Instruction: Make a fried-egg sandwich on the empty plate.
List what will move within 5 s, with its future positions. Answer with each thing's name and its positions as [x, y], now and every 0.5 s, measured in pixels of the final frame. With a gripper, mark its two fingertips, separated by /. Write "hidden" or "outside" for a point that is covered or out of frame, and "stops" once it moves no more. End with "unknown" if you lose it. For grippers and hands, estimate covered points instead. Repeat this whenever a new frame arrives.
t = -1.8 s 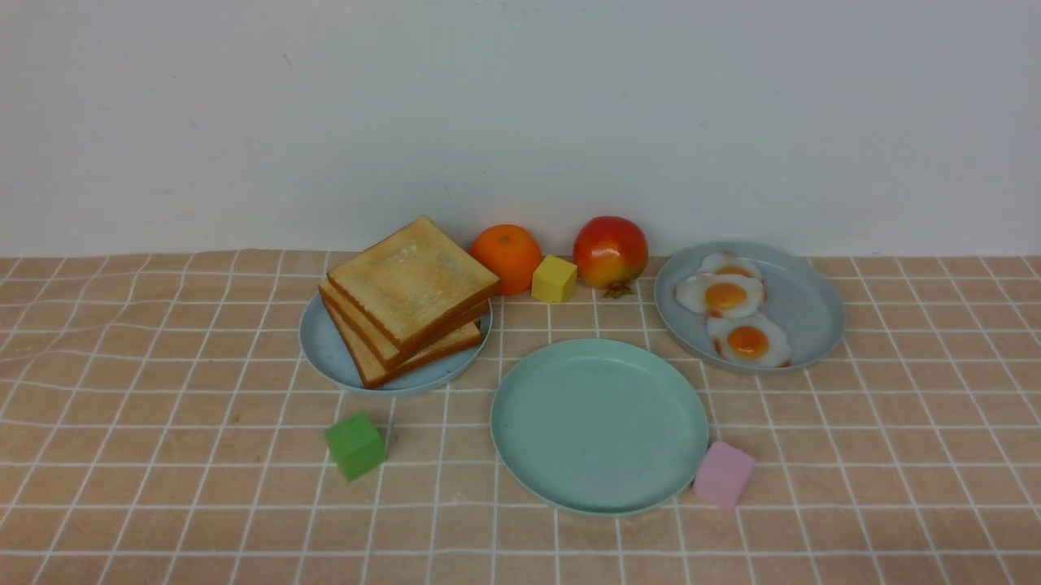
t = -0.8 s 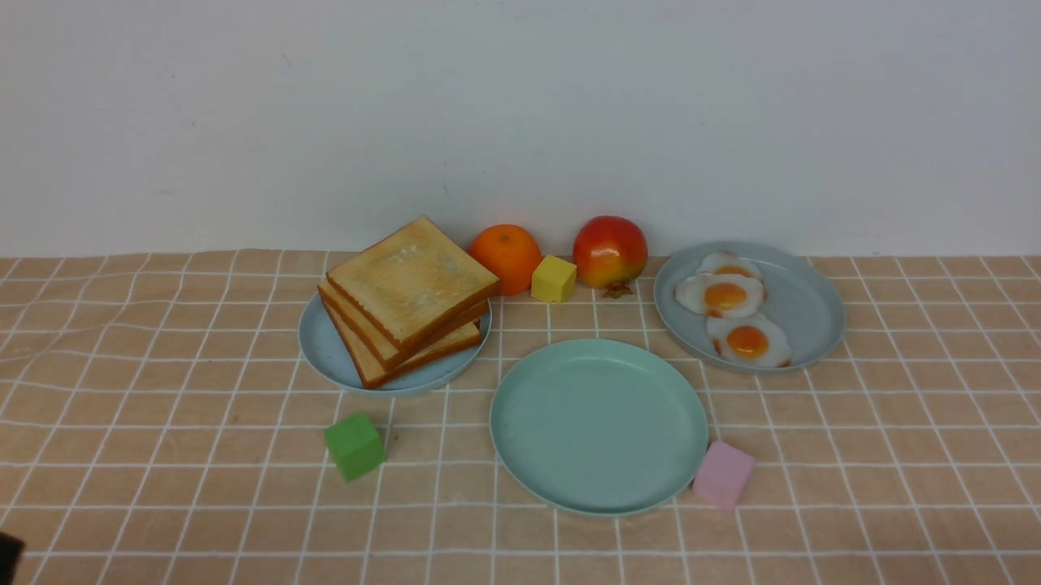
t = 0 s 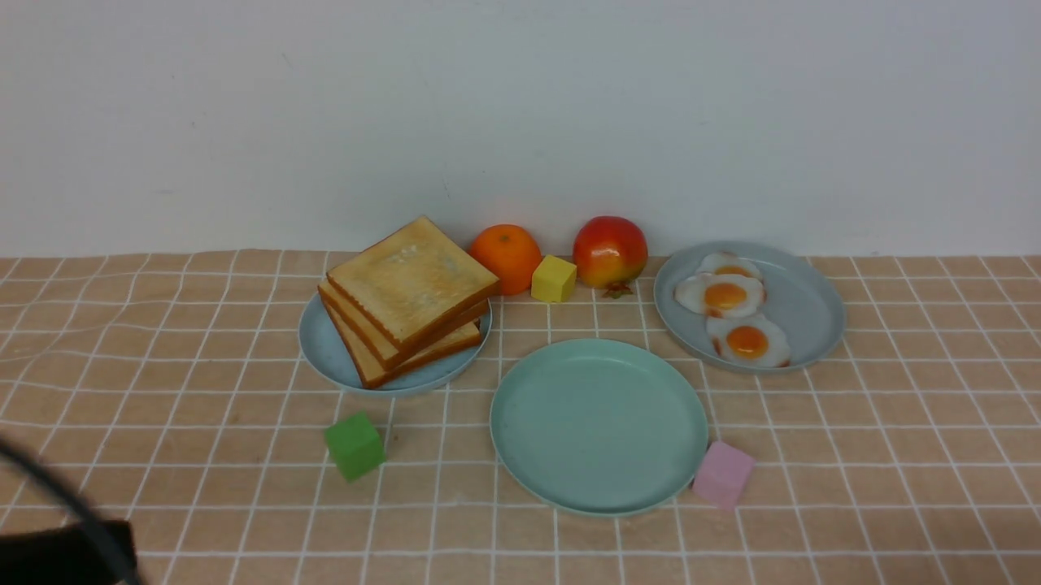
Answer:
toast slice: [413, 281] [413, 281] [413, 281] [413, 281] [413, 281] [408, 271] [489, 278] [611, 405] [613, 424] [606, 431] [605, 432]
robot's left gripper: [105, 549]/[109, 549] [203, 485]/[207, 485] [308, 414]/[308, 414] [388, 304]/[401, 312] [398, 302]/[443, 336] [411, 314]/[424, 325] [419, 265]/[424, 269] [614, 440]/[618, 447] [611, 429]/[620, 449] [594, 383]/[618, 418] [426, 300]/[426, 300]
robot's right gripper: outside outside outside outside outside outside outside outside outside [1002, 449]/outside [797, 300]/[834, 305]

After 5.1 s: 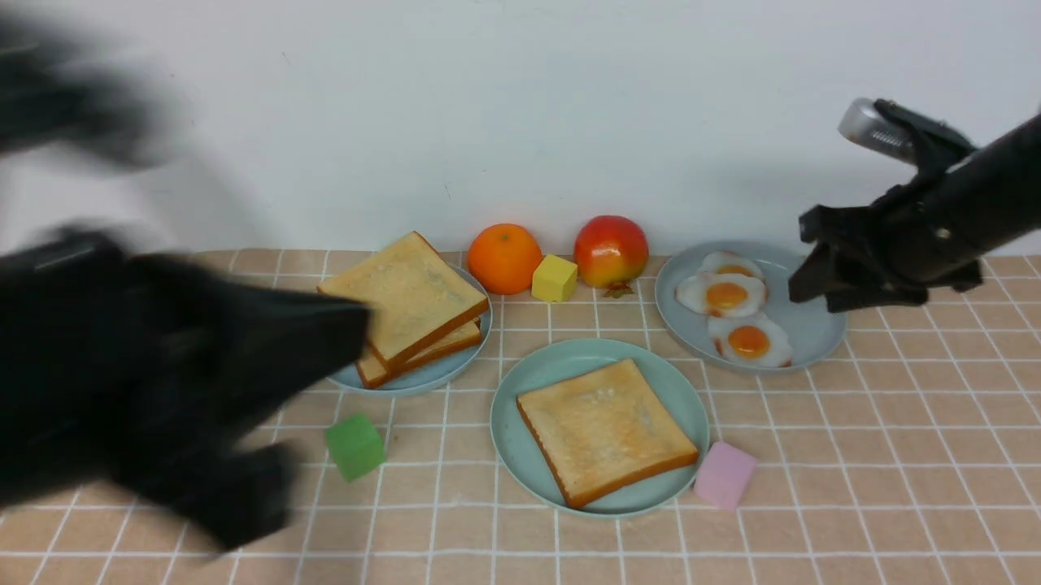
fried egg: [719, 294] [711, 291] [712, 290] [711, 290] [708, 291] [739, 211] [670, 332] [581, 400] [597, 414] [607, 434] [607, 434]
robot's left gripper: [363, 320]/[363, 320] [304, 333]/[304, 333] [304, 331]/[304, 331] [304, 330]/[304, 330] [304, 329]/[304, 329] [303, 326]/[303, 326] [373, 480]/[374, 480] [335, 438]/[335, 438] [328, 428]/[328, 428] [359, 462]/[360, 463] [455, 347]/[455, 347]
robot's right gripper: [790, 291]/[824, 301] [726, 291]/[747, 311] [743, 281]/[766, 300] [733, 263]/[754, 284] [731, 276]/[748, 292] [755, 195]/[761, 200] [710, 275]/[718, 278] [607, 371]/[615, 376] [612, 376]/[634, 393] [707, 309]/[744, 322] outside

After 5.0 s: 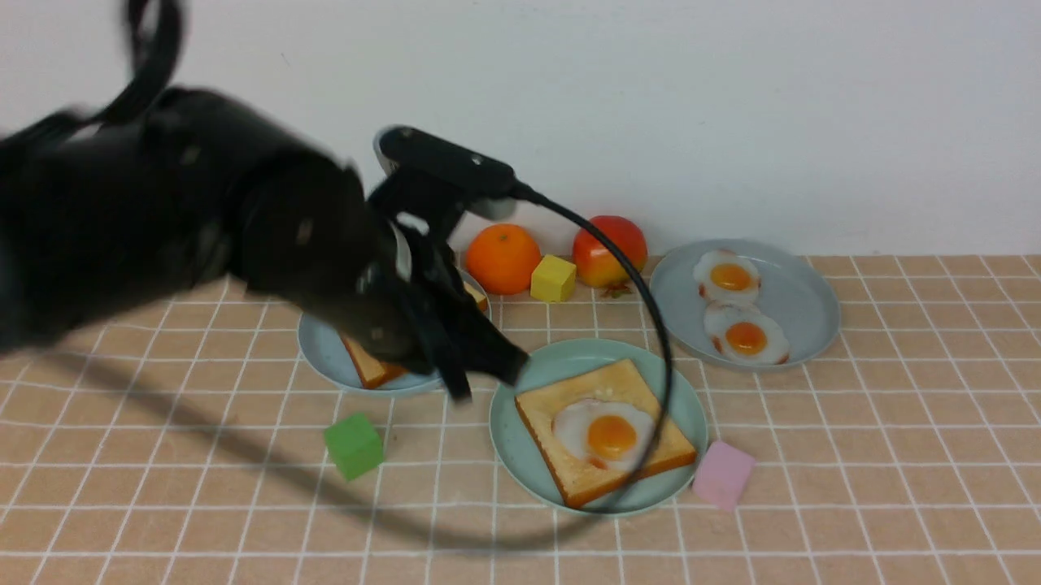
toast slice: [403, 297] [403, 297] [403, 301] [384, 301] [384, 301] [384, 301] [382, 301] [387, 282] [542, 370] [588, 408] [590, 411]
robot's left gripper: [455, 347]/[455, 347] [396, 298]/[413, 310] [404, 308]/[440, 336] [414, 320]/[414, 320] [400, 271]/[401, 271] [401, 293]/[433, 320] [403, 315]/[422, 331] [397, 275]/[403, 280] [607, 412]/[611, 421] [628, 419]/[632, 427] [623, 433]/[628, 442]

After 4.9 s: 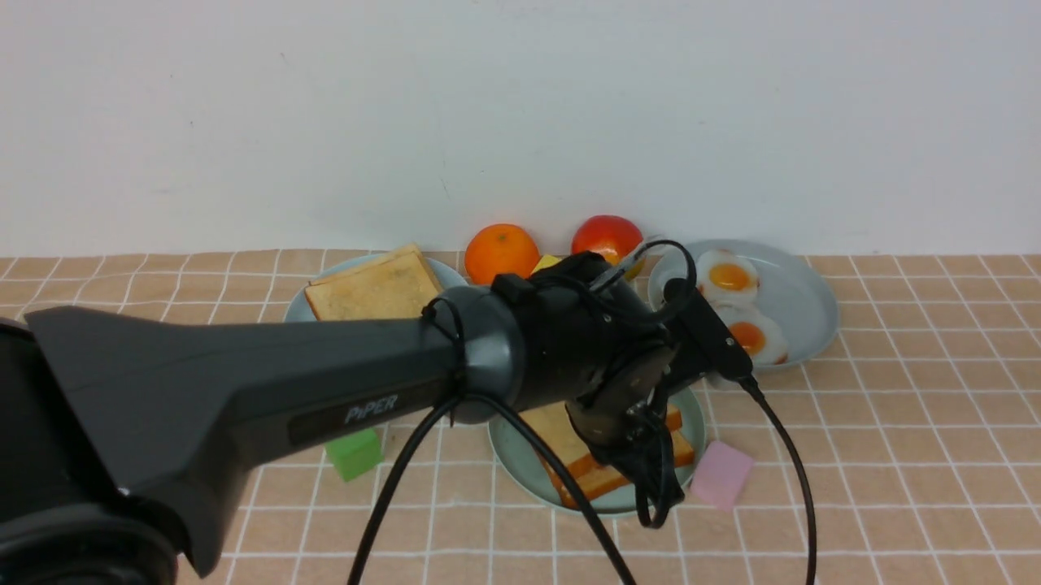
robot's left gripper: [623, 434]/[627, 442] [619, 410]/[645, 450] [645, 212]/[649, 215] [210, 448]/[210, 448] [112, 535]/[112, 535] [153, 581]/[153, 581] [153, 581]/[153, 581] outside outside [38, 511]/[38, 511] outside

